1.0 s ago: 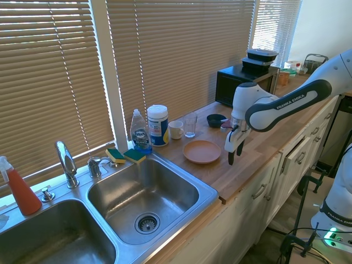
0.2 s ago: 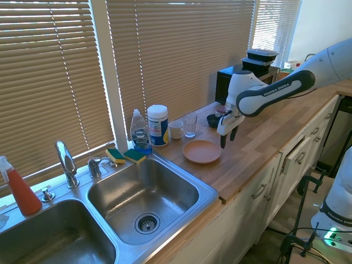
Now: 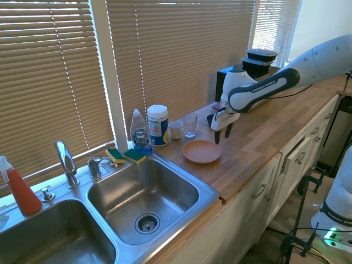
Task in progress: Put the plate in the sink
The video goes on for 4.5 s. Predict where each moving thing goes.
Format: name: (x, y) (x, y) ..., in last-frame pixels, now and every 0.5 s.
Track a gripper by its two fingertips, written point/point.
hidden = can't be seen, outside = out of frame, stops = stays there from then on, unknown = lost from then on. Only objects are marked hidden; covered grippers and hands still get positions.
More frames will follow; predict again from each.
orange plate: (202, 152) (202, 152) (201, 152) (201, 152) (199, 154) (199, 155) (193, 150) (180, 165) (164, 188) (149, 209)
gripper: (224, 139)/(215, 145) (215, 144)/(206, 147) (215, 146)/(207, 149) (213, 148)/(208, 150) (211, 150)/(209, 151) (210, 150)/(209, 150) (205, 140)/(205, 140) (184, 151)/(184, 151) (160, 180)/(160, 180) (158, 192)/(158, 192)

